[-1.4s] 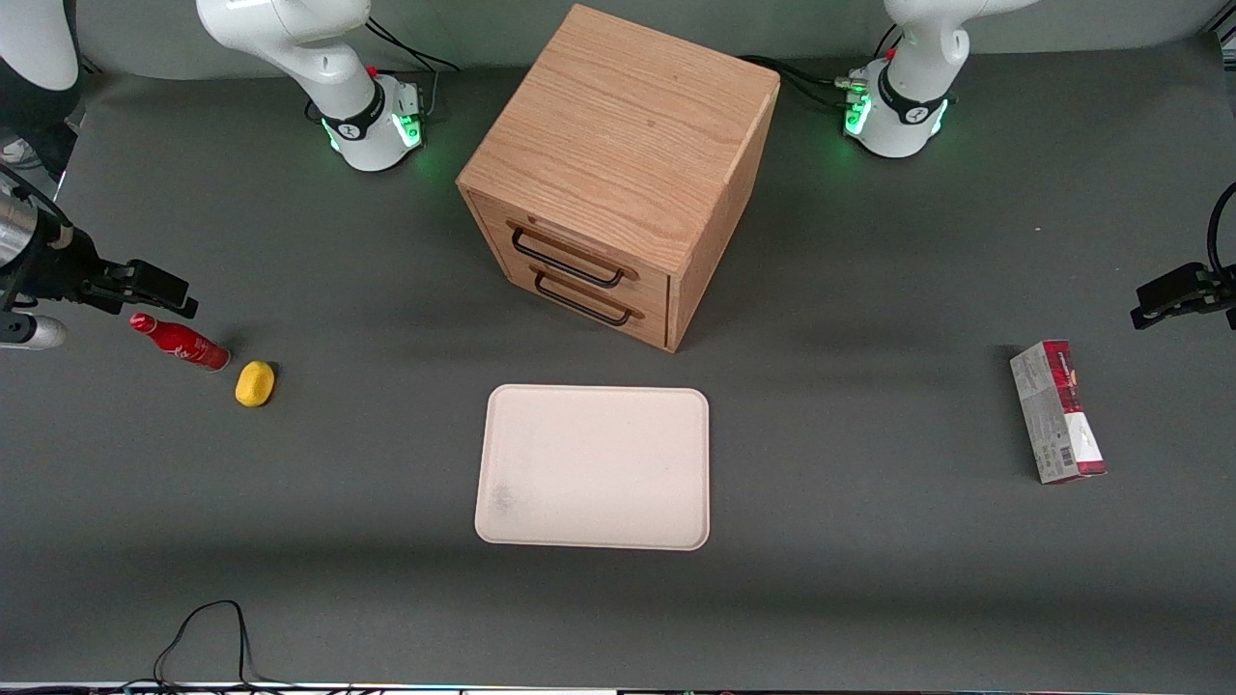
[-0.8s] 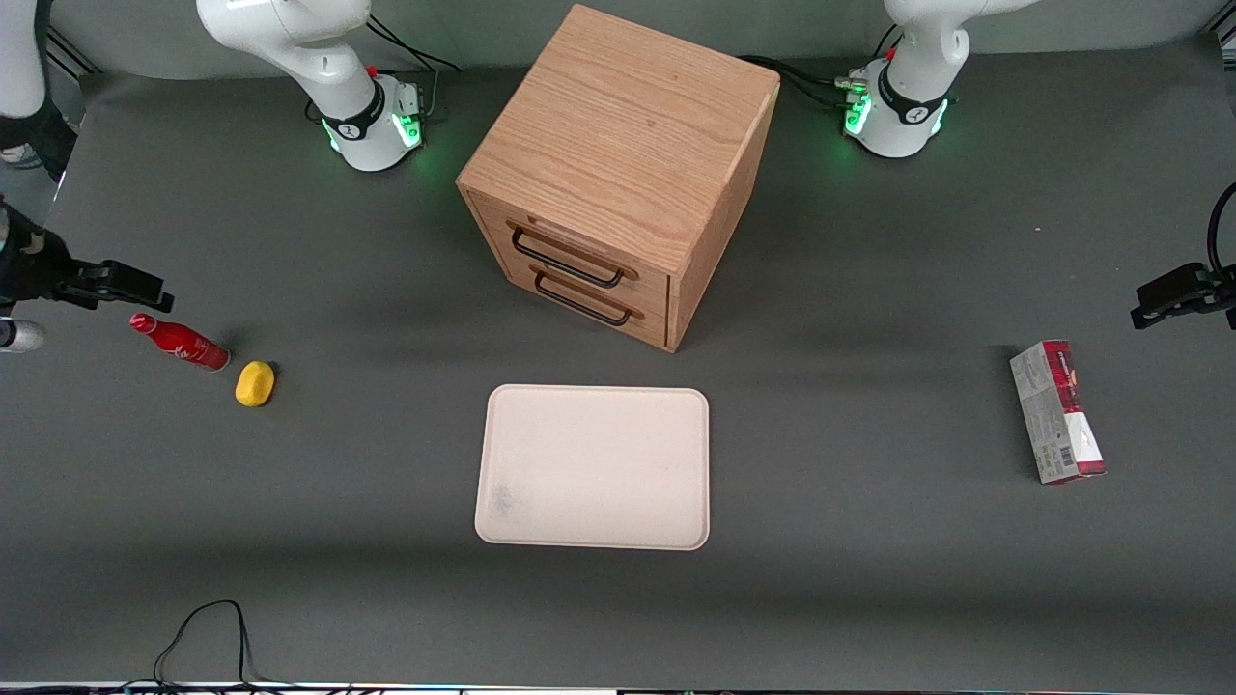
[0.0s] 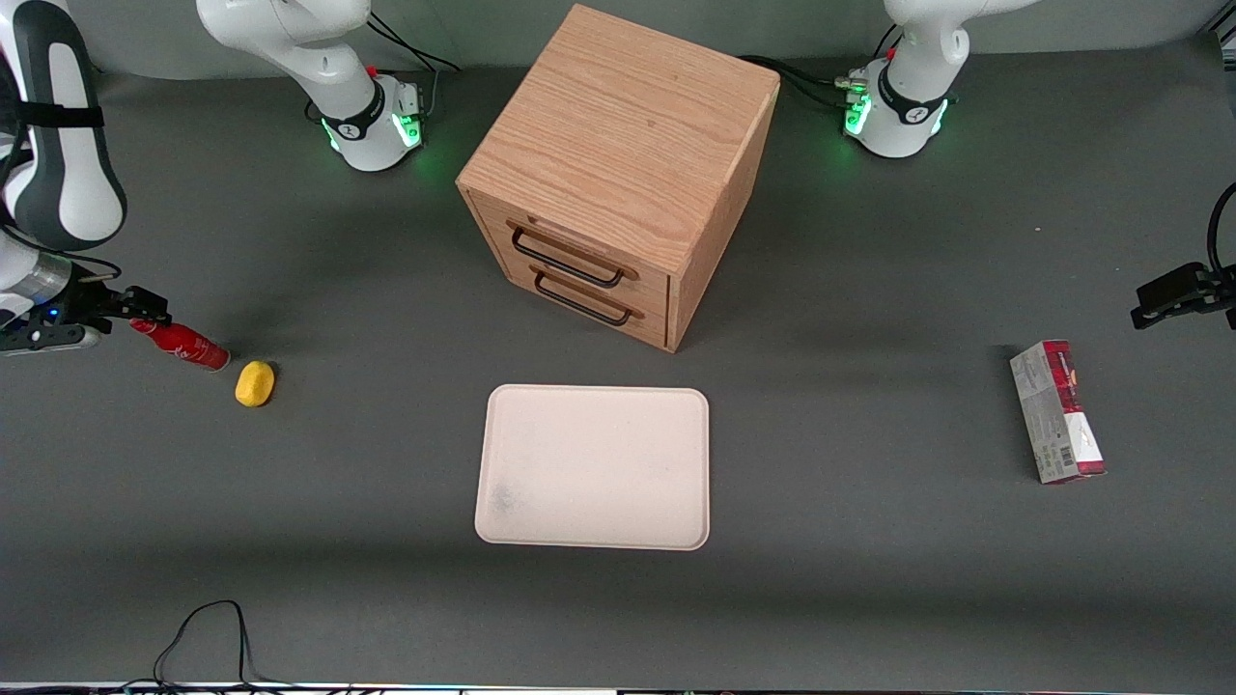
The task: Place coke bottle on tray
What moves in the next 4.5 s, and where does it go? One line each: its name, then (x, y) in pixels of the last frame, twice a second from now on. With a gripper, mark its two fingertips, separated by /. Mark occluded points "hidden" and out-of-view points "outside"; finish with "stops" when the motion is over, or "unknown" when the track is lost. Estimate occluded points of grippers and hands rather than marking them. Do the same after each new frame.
red coke bottle: (183, 342) (183, 342) (184, 344) (208, 363) (302, 406) (397, 450) (467, 484) (480, 495) (492, 506) (500, 514)
left gripper: (170, 320)/(166, 303) (183, 323)/(179, 305) (173, 329)/(170, 312) (188, 348)/(185, 331) (289, 396)/(290, 377) (390, 443)/(395, 423) (447, 468)/(454, 447) (396, 438)/(401, 416) (345, 407)/(348, 386) (313, 388)/(315, 367)

